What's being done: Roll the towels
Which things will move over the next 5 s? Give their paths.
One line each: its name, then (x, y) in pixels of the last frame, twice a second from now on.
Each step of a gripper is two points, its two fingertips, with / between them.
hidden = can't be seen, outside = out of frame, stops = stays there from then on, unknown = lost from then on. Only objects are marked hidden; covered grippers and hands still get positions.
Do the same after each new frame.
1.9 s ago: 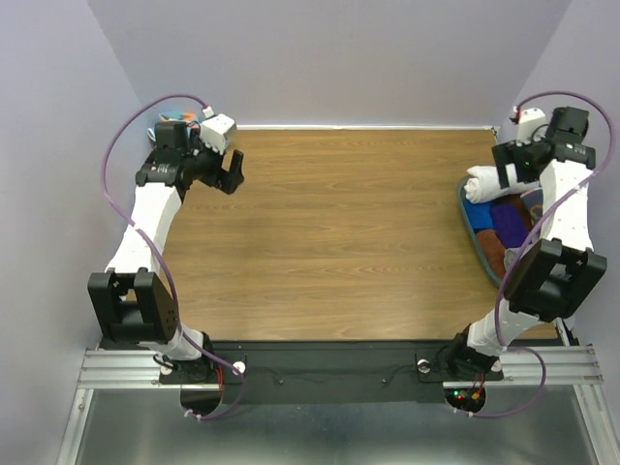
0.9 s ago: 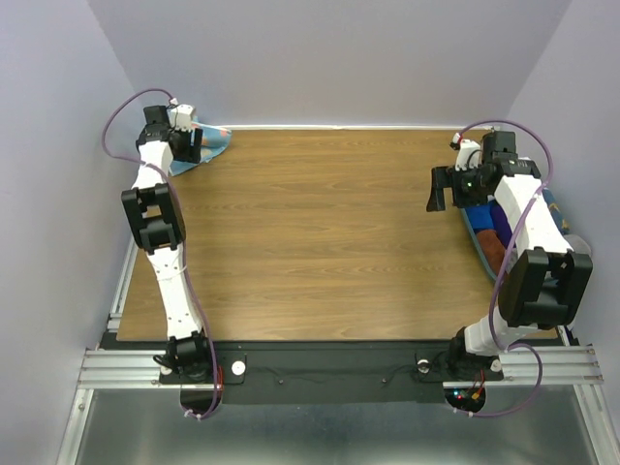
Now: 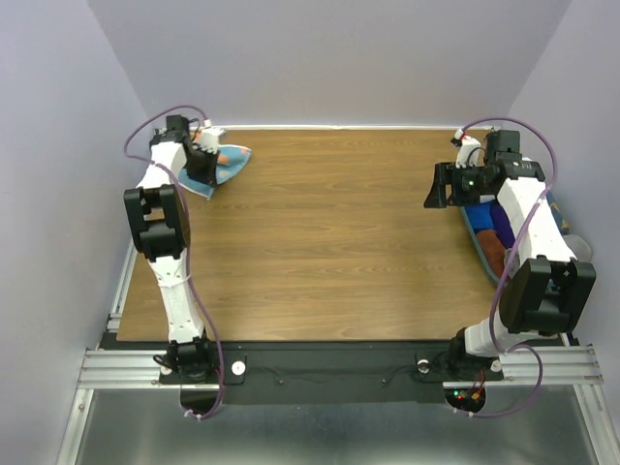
blue polka-dot towel: (209, 166) (289, 152) (244, 145) (302, 155) (358, 212) (319, 255) stops
robot's left gripper: (218, 185)/(218, 185) (269, 104)/(269, 104) (208, 46)/(208, 46) (327, 106)/(327, 106) (281, 168)/(281, 168) (228, 225)/(230, 226) (224, 203)/(236, 214) (261, 239)/(267, 254) (268, 247)/(271, 264) (271, 248)/(272, 254) (271, 239)/(274, 252)
robot's right gripper: (425, 204)/(446, 202) (426, 199)/(446, 196) (425, 200)/(445, 197) (425, 201)/(445, 198) (423, 213)/(443, 210) (410, 252)/(423, 249) (395, 263)/(409, 260) (393, 263)/(394, 263) (392, 258)/(392, 258) (394, 254)/(394, 254) (394, 255)/(398, 254)

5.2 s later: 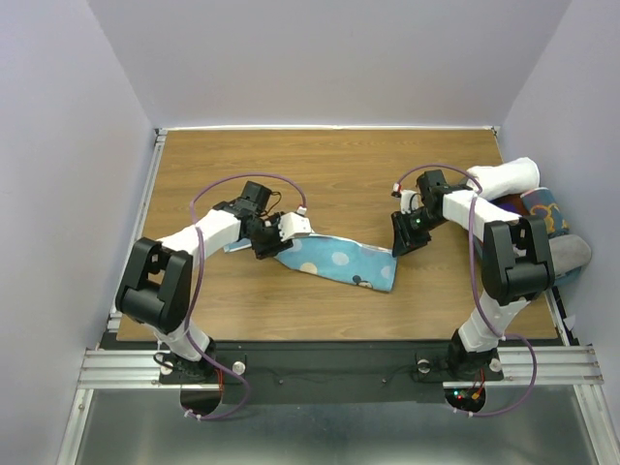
blue polka-dot towel: (320, 255) (320, 255) (317, 251) (308, 241) (304, 237) (304, 237) (304, 237) (304, 237) (292, 235) (297, 262) (300, 274)
robot's left gripper: (274, 241)/(277, 255) (280, 244)/(281, 249) (282, 225)/(282, 225) (266, 181)/(272, 190) (257, 181)/(265, 190) (250, 174)/(259, 182) (248, 172)/(257, 181) (248, 177)/(257, 186) (238, 181)/(248, 188) (235, 191)/(244, 199) (243, 200)/(251, 207)
robot's right gripper: (393, 255)/(399, 254) (392, 256)/(402, 254) (392, 258)/(403, 256) (390, 260)/(403, 257) (388, 254)/(390, 254) (383, 244)/(393, 242) (384, 251)/(395, 250) (381, 251)/(381, 251) (341, 284)/(341, 284) (351, 320)/(355, 300) (353, 303)/(357, 296)

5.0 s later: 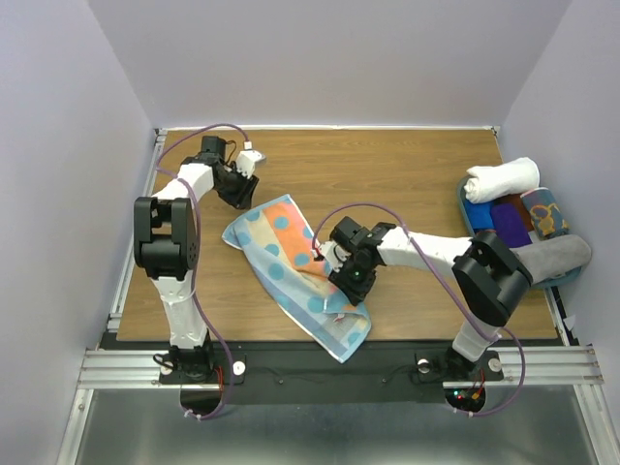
blue polka-dot towel: (300, 274) (311, 261) (310, 256) stops
robot's left gripper: (243, 200)/(251, 207) (241, 224)/(241, 224) (222, 236)/(229, 240) (222, 217)/(233, 225) (214, 265)/(225, 273) (226, 275)/(226, 275) (206, 272)/(214, 279) (215, 210)/(224, 217) (217, 204)/(228, 211) stops
robot's right gripper: (353, 303)/(357, 296) (382, 272)/(382, 272) (381, 244)/(392, 234) (377, 249)/(386, 240) (384, 290)/(389, 283) (394, 290)/(398, 285) (394, 290)/(400, 280) (365, 249)/(371, 242) (352, 260)/(358, 251) (360, 255)/(363, 249) (363, 249)/(364, 248)

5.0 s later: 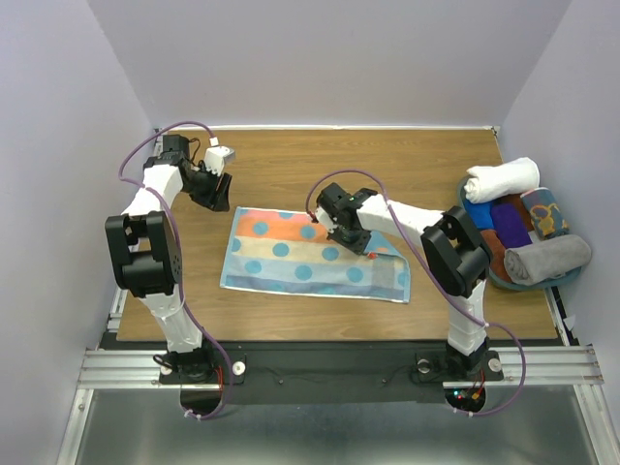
blue polka-dot towel: (311, 256) (311, 256) (313, 255) (312, 255) (313, 254) (315, 252) (314, 261) (312, 270) (311, 271) (310, 267) (311, 260)
robot's left gripper: (218, 202)/(230, 209) (221, 189)/(232, 195) (240, 200)/(248, 206) (237, 202)/(244, 208) (243, 208)/(243, 208) (238, 205)/(238, 205) (229, 208)/(229, 208) (224, 254)/(224, 254) (223, 268)/(223, 268) (224, 249)/(224, 249) (225, 247)/(225, 247)
robot's right gripper: (363, 249)/(364, 248) (365, 232)/(365, 232) (382, 226)/(382, 226) (381, 228)/(381, 228) (389, 224)/(389, 224) (408, 215)/(408, 215) (409, 224)/(409, 224) (408, 258)/(408, 258) (403, 281)/(403, 281) (402, 258)/(402, 258) (401, 239)/(401, 239)

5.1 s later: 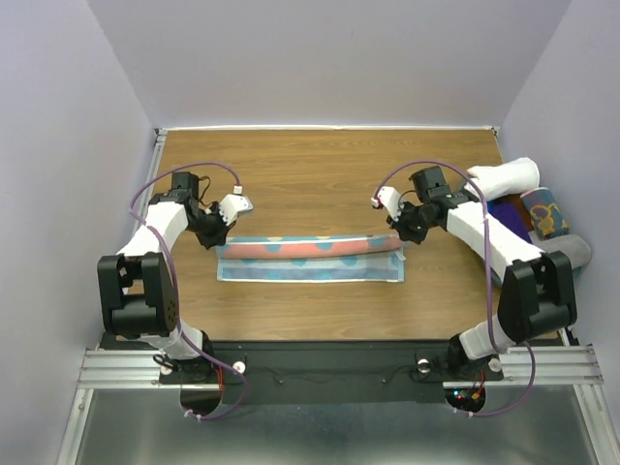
blue polka-dot towel: (311, 259) (312, 260) (312, 260) (311, 260) (309, 262) (308, 263) (308, 261) (301, 254) (287, 249) (289, 248) (297, 245)
robot's left gripper: (225, 243)/(225, 243) (224, 242)/(224, 242) (223, 253)/(223, 253) (222, 244)/(222, 244) (222, 257)/(222, 257) (219, 246)/(224, 257) (225, 247)/(229, 250) (229, 215)/(232, 216) (247, 173)/(252, 176) (256, 209)/(256, 209) (284, 193)/(284, 193)
robot's right gripper: (402, 238)/(402, 238) (406, 252)/(406, 252) (403, 259)/(403, 259) (405, 257)/(405, 257) (403, 271)/(404, 268) (401, 259)/(407, 242) (390, 265)/(394, 258) (377, 277)/(381, 270) (333, 306)/(335, 298) (338, 301)/(339, 299) (326, 312)/(328, 309)

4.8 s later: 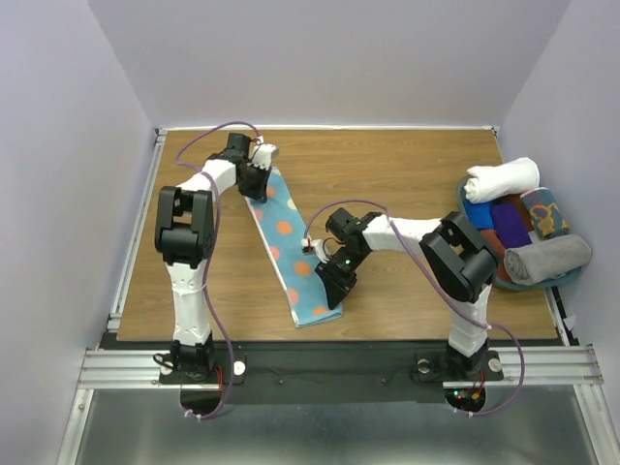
blue polka-dot towel: (294, 247) (302, 242) (305, 240) (305, 240) (305, 240) (302, 239) (302, 238) (302, 237) (302, 237) (303, 238) (304, 242)
robot's left gripper: (267, 201)/(267, 201) (292, 186)/(294, 187) (209, 111)/(244, 133) (210, 208)/(236, 234) (210, 209)/(235, 237) (221, 227)/(237, 257) (254, 279)/(255, 300) (300, 306)/(299, 321) (303, 310)/(302, 317) (306, 312)/(306, 313) (308, 330)/(308, 330)
robot's right gripper: (331, 308)/(332, 306) (323, 312)/(327, 304) (341, 281)/(345, 268) (343, 286)/(345, 282) (324, 300)/(326, 297) (326, 324)/(328, 322) (320, 302)/(323, 288) (349, 247)/(367, 232) (355, 223)/(377, 207) (356, 222)/(379, 207) (361, 225)/(384, 211)

